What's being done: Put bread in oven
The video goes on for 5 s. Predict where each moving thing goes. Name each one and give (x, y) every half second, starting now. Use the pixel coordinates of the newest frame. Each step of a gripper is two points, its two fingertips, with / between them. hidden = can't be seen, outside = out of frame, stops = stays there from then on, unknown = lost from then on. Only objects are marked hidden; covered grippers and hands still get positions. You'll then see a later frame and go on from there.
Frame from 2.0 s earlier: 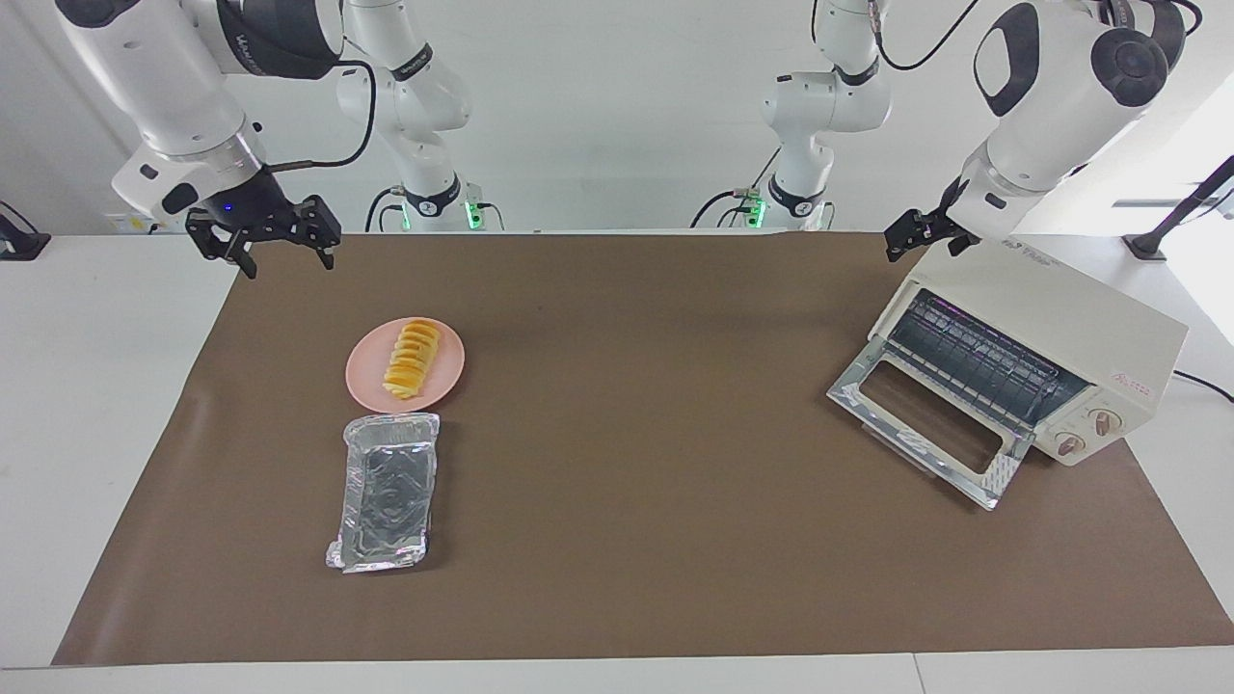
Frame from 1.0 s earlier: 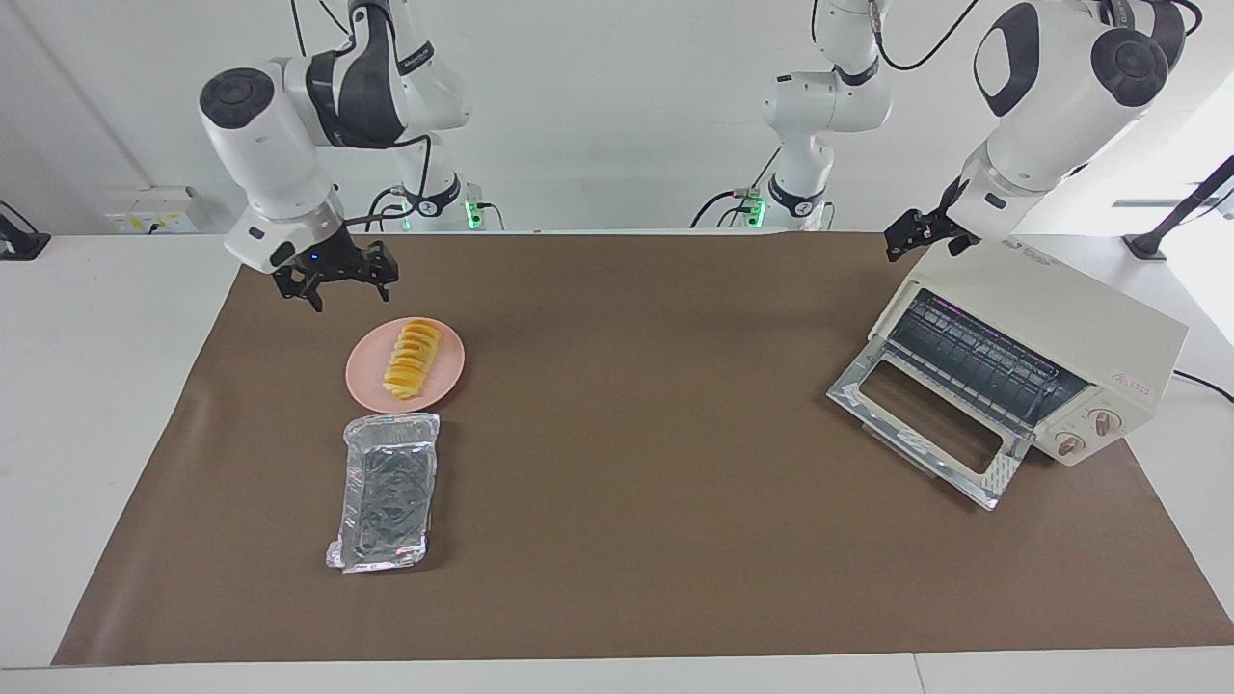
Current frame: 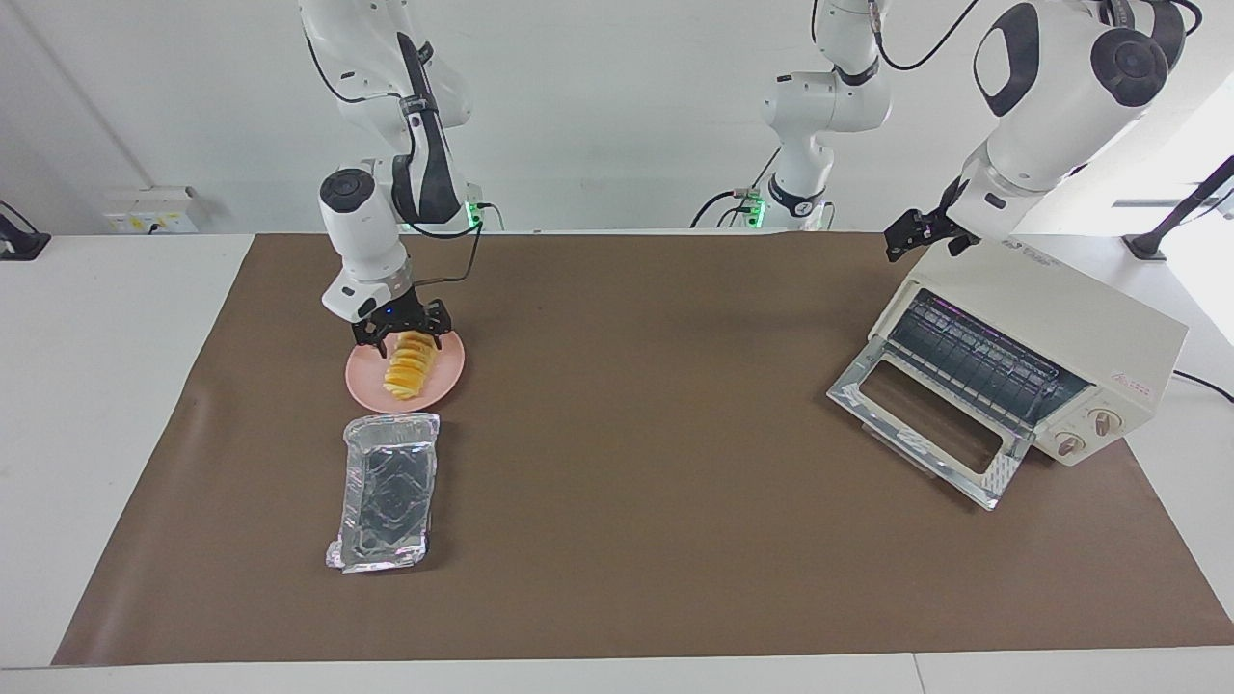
yellow ridged bread: (411, 359) (411, 361) (414, 368) (388, 374) (392, 466) (394, 518) (382, 508) (382, 506) (380, 501) (381, 486) (480, 426)
foil tray: (386, 492) (386, 492) (386, 492) (386, 492) (384, 493) (383, 494) (382, 494) (382, 494) (382, 491) (386, 475) (488, 414)
robot's right gripper: (386, 355)/(436, 348) (390, 358)/(434, 352) (415, 362)/(424, 361) (384, 364)/(391, 363) (371, 480)/(378, 478) (395, 510)/(404, 508) (334, 487)/(391, 474) (288, 508)/(352, 488) (330, 509)/(351, 502) (340, 494)/(342, 494) (454, 416)/(455, 416)

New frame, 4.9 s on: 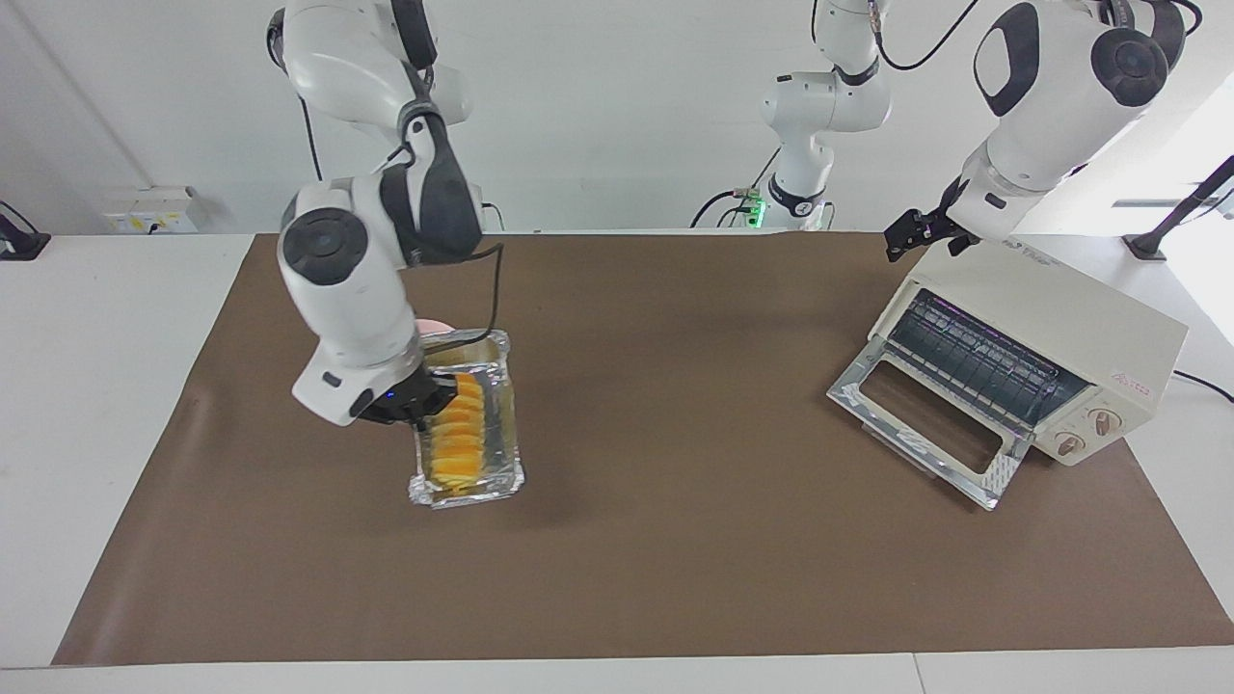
yellow ridged bread: (457, 430) (650, 398) (663, 412) stops
foil tray: (465, 418) (660, 384) (674, 399) stops
robot's left gripper: (895, 257)/(952, 250) (895, 257)/(952, 250) (895, 257)/(952, 250) (895, 257)/(952, 250) (895, 257)/(952, 250) (876, 272)/(934, 266) (722, 337)/(779, 331) (622, 384)/(676, 380) (596, 392)/(644, 389) (608, 399)/(634, 396) (625, 400)/(626, 400)
robot's right gripper: (426, 424)/(428, 423) (615, 394)/(617, 394) (633, 410)/(634, 409) (602, 379)/(635, 378) (398, 365)/(468, 358) (289, 307)/(359, 297) (275, 266)/(345, 258) stops

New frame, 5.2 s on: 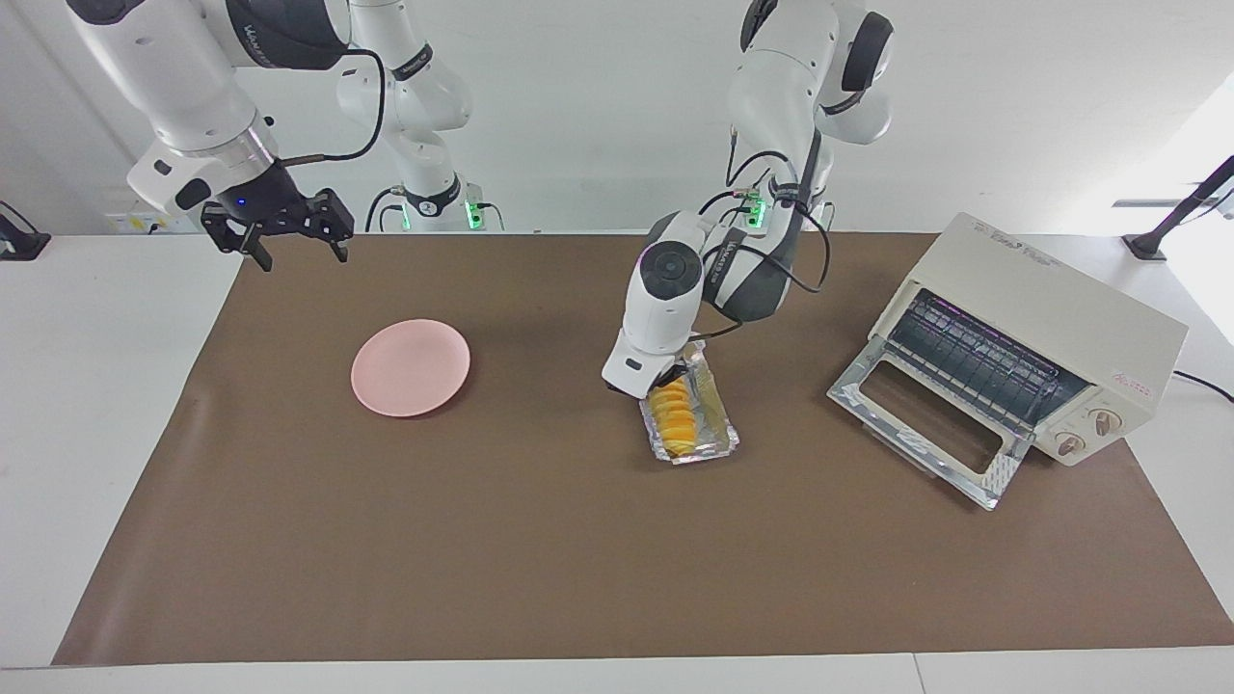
yellow ridged bread: (671, 411) (814, 424) (940, 406) (966, 394) (977, 377) stops
foil tray: (681, 401) (818, 408) (944, 394) (969, 380) (977, 370) stops
robot's left gripper: (640, 399)/(641, 399) (782, 416)/(783, 416) (919, 411)/(920, 410) (933, 398)/(934, 397) (956, 386)/(956, 385) (952, 378)/(953, 378) (955, 375)/(955, 374) (953, 383)/(965, 365) (958, 400)/(990, 360) (958, 339)/(1011, 316) (924, 253)/(985, 249)

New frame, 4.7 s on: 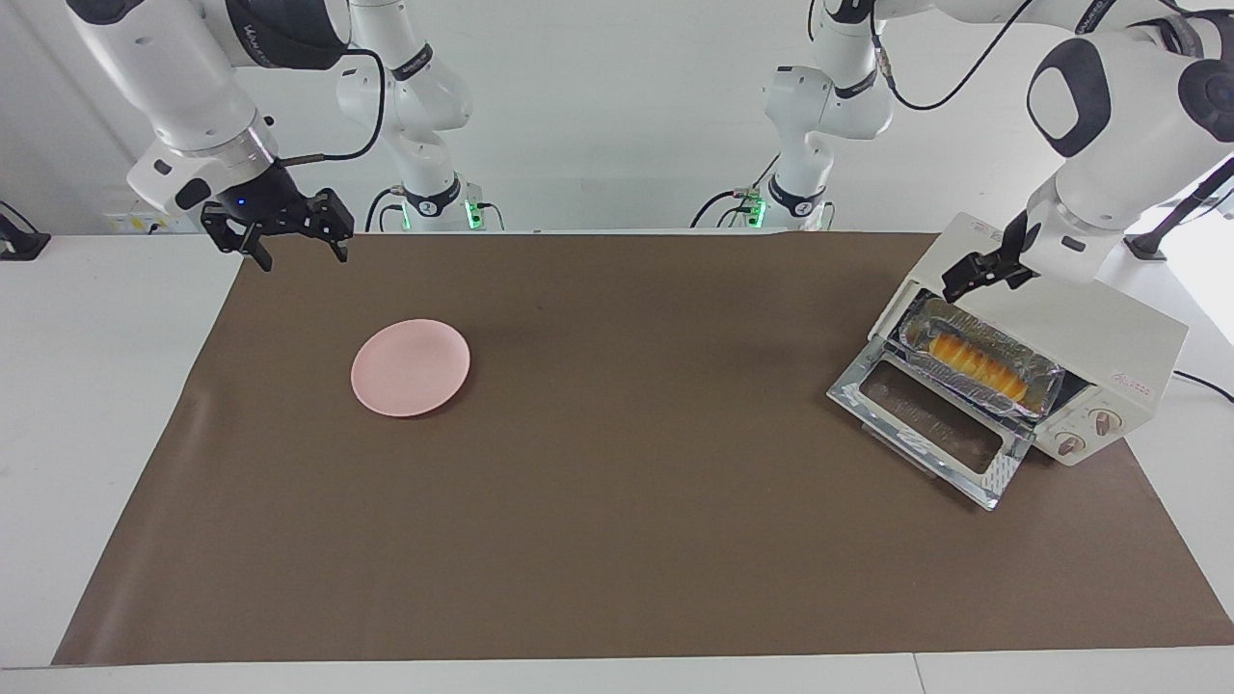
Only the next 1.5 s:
robot's left gripper: (952, 296)/(1011, 283) (907, 241)/(967, 239) stops

